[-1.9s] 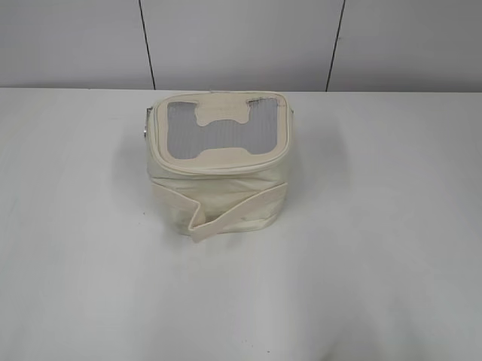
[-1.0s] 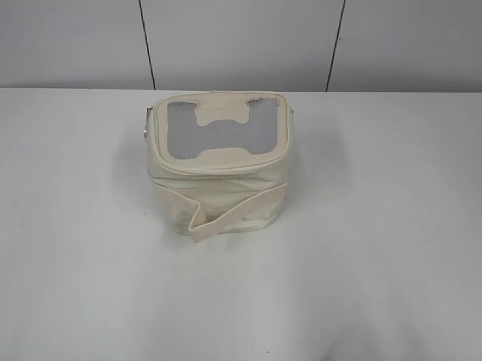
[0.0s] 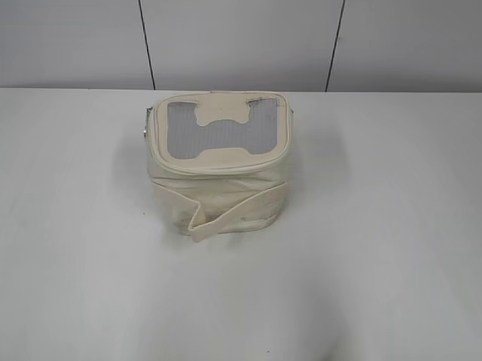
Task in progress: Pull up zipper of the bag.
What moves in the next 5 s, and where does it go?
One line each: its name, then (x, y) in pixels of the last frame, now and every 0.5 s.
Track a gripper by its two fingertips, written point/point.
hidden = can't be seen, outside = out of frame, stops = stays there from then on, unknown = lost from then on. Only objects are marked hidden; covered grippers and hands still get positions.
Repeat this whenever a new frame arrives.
robot's left gripper: outside outside outside outside outside (73, 97)/(94, 108) (115, 110)/(136, 128) (126, 128)/(146, 144) (128, 132)/(149, 145) (131, 126)/(151, 138) (150, 130)/(154, 133)
robot's right gripper: outside (334, 69)/(347, 65) (214, 84)/(222, 78) (196, 99)/(205, 93) (201, 102)/(203, 101) stops

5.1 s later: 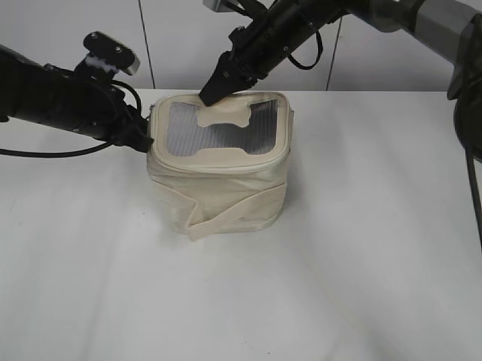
metal ring zipper pull: (148, 121) (142, 115) (138, 127) (135, 139) (144, 134) (147, 132) (146, 131) (146, 130) (144, 129) (138, 130) (136, 133)
robot's left gripper: (154, 131)/(154, 132) (149, 127)/(149, 128) (134, 137)/(135, 138) (117, 171)/(117, 171) (104, 164)/(117, 173) (127, 130)/(151, 146) (129, 133)/(147, 144) (138, 117)/(153, 127) (152, 136)/(152, 136) (137, 138)/(138, 139) (131, 149)/(131, 150)

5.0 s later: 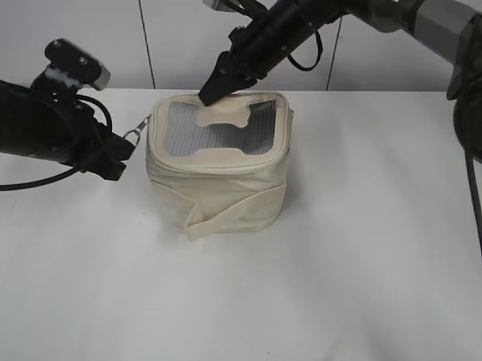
metal ring zipper pull: (136, 133) (134, 148) (139, 163) (145, 181) (173, 199) (231, 194) (222, 193) (217, 192) stops
robot's left gripper: (131, 149)/(131, 150) (129, 170)/(129, 171) (138, 187)/(138, 187) (145, 206)/(146, 206) (168, 231)/(169, 232) (247, 213)/(248, 214) (195, 198)/(215, 212) (185, 83)/(201, 90) (228, 81)/(239, 90) (223, 101)/(226, 105) (223, 104)/(225, 105)
robot's right gripper: (201, 101)/(203, 101) (201, 102)/(202, 101) (196, 103)/(197, 102) (197, 103)/(198, 103) (197, 103)/(199, 103) (199, 101)/(201, 101) (224, 81)/(239, 84) (319, 60)/(331, 69) (331, 111)/(344, 112) (317, 111)/(331, 107) (286, 138)/(302, 127)

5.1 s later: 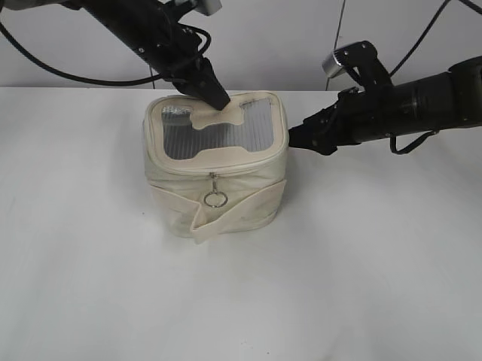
robot's right gripper: (285, 138)/(302, 128) (273, 148)/(291, 141) (271, 128)/(287, 123) (277, 127)/(278, 126) (297, 162)/(298, 162) (290, 149)/(307, 144) (271, 134)/(289, 128) (268, 125)/(273, 123) (274, 136)/(275, 136) (284, 146)/(285, 146) (294, 154)/(295, 153)

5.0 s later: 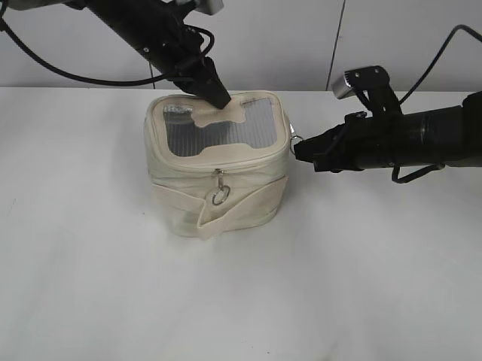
metal ring zipper pull: (221, 190) (216, 189) (211, 189) (207, 189) (209, 191) stops
metal ring zipper pull: (296, 141) (270, 157) (243, 173) (217, 188) (223, 196) (227, 196) stops
robot's left gripper: (225, 102)/(226, 103) (225, 102)/(226, 103) (227, 100)/(228, 101) (248, 105)/(250, 106) (242, 90)/(254, 95) (191, 22)/(203, 23) outside/(7, 41) outside stops
robot's right gripper: (296, 153)/(297, 152) (312, 160)/(313, 160) (258, 200)/(259, 199) (193, 210)/(194, 209) (222, 192)/(249, 180) (355, 204)/(390, 196) outside outside stops

